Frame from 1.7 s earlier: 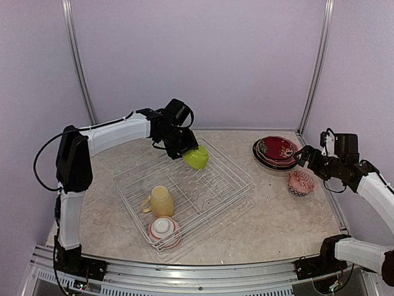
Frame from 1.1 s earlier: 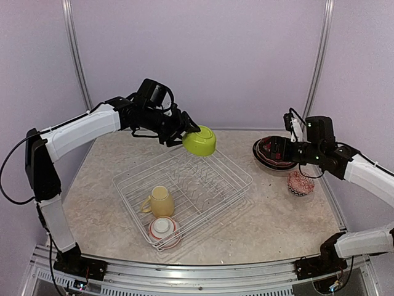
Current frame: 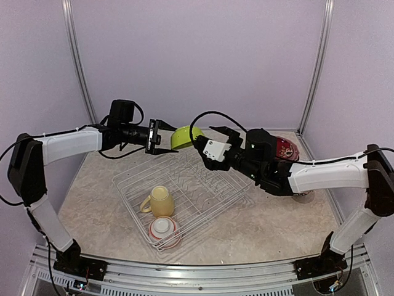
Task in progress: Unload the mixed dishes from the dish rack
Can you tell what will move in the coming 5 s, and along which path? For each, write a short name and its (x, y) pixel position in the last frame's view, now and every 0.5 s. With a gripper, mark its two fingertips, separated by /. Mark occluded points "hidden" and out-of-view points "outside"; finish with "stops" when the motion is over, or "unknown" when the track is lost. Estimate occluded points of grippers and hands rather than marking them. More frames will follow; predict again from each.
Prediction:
lime green bowl: (187, 137) (193, 139) (199, 141) (220, 143) (250, 156) (280, 168) (300, 178) (303, 181) (306, 184) stops
robot's left gripper: (178, 151)/(181, 132) (186, 153)/(189, 135) (180, 158)/(184, 128) (140, 130)/(145, 104) (132, 120)/(142, 102) (129, 121)/(140, 105) (131, 122)/(142, 107) (139, 128)/(150, 115) (141, 134)/(154, 121) (157, 150)/(176, 143) (147, 186)/(170, 186)
robot's right gripper: (200, 152)/(210, 129) (199, 133)/(202, 127) (200, 128)/(201, 127) (246, 122)/(247, 121) (300, 174)/(301, 174) (309, 182)/(310, 182) (309, 184)/(310, 185) (309, 184)/(318, 187) (311, 176)/(324, 180) (311, 152)/(329, 162) (302, 152)/(316, 160)

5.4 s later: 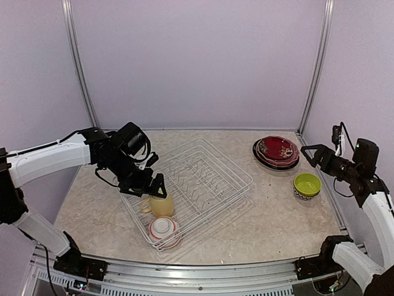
pale yellow mug: (159, 202) (162, 202) (164, 202) (167, 202) (167, 203) (168, 203) (168, 202) (171, 197) (174, 196) stops
robot's left gripper: (143, 195)/(166, 196) (150, 200)/(168, 202) (152, 202)/(172, 205) (155, 195)/(169, 193) (151, 194)/(172, 192) (149, 195)/(173, 195) (157, 201)/(175, 206) (161, 190)/(173, 190) (153, 188)/(170, 187) (145, 186)/(166, 187) (149, 196)/(169, 207)
robot's right gripper: (302, 149)/(315, 156) (302, 149)/(313, 157) (299, 150)/(311, 158) (296, 151)/(307, 159) (294, 151)/(305, 159) (290, 152)/(302, 160) (290, 152)/(302, 160) (287, 151)/(300, 159) (283, 151)/(296, 159) (278, 153)/(291, 160) (276, 154)/(290, 161)

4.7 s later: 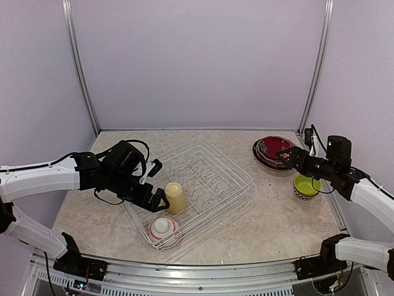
pale yellow mug: (175, 197) (175, 196) (177, 193) (170, 186) (158, 159) (170, 143) (186, 140) (203, 141) (268, 159) (299, 196) (307, 211)
robot's left gripper: (148, 198)/(168, 206) (156, 197)/(171, 208) (166, 198)/(171, 202) (161, 198)/(164, 200) (150, 171)/(152, 171) (165, 148)/(165, 146) (186, 155)/(187, 152) (184, 160)/(189, 146) (133, 127)/(147, 118) (118, 137)/(138, 136) (106, 135)/(124, 133)
robot's right gripper: (277, 154)/(290, 161) (277, 154)/(290, 161) (277, 153)/(290, 160) (275, 154)/(289, 161) (254, 151)/(269, 157) (194, 145)/(209, 147) (184, 142)/(190, 144) (195, 139)/(196, 139) (254, 146)/(256, 146) (290, 202)/(292, 202) (295, 212)/(297, 213)

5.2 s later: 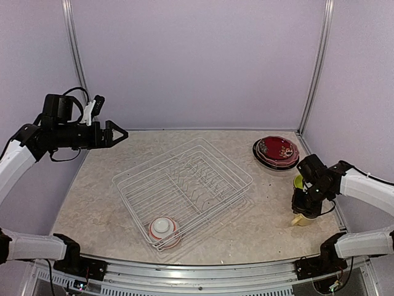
white bowl with red floral pattern: (164, 232) (164, 232) (164, 232) (164, 232) (164, 232) (163, 230) (162, 221) (167, 187) (178, 161) (187, 156) (201, 157)
robot's left gripper: (110, 137)/(127, 135) (133, 155)/(148, 151) (152, 202)/(172, 206) (152, 221)/(173, 227) (154, 224)/(171, 230) (156, 221)/(169, 226) (154, 214)/(167, 218) (154, 180)/(165, 179) (164, 157)/(172, 151) (171, 152)/(177, 145) (169, 152)/(177, 143)
robot's right gripper: (295, 211)/(297, 212) (290, 200)/(306, 206) (290, 185)/(311, 193) (300, 165)/(321, 175) (303, 144)/(321, 155) (288, 149)/(306, 159) (274, 153)/(291, 162) (232, 163)/(250, 167) (182, 154)/(193, 160) (183, 146)/(184, 149) (191, 154)/(191, 154)

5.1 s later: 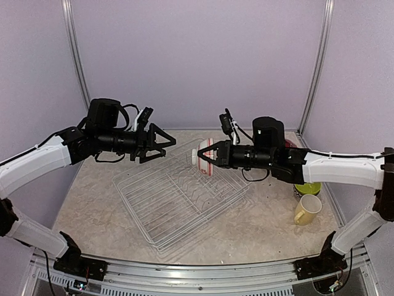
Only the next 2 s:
white bowl with red floral pattern: (204, 157) (279, 188) (283, 207) (274, 205) (273, 205)
robot's left gripper: (165, 152)/(175, 142) (151, 148)/(166, 141) (139, 144)/(154, 136) (115, 142)/(132, 134) (65, 115)/(79, 104)
robot's right gripper: (199, 154)/(200, 154) (259, 181)/(260, 181) (268, 204)/(269, 204) (259, 202)/(277, 200) (278, 121)/(303, 120)

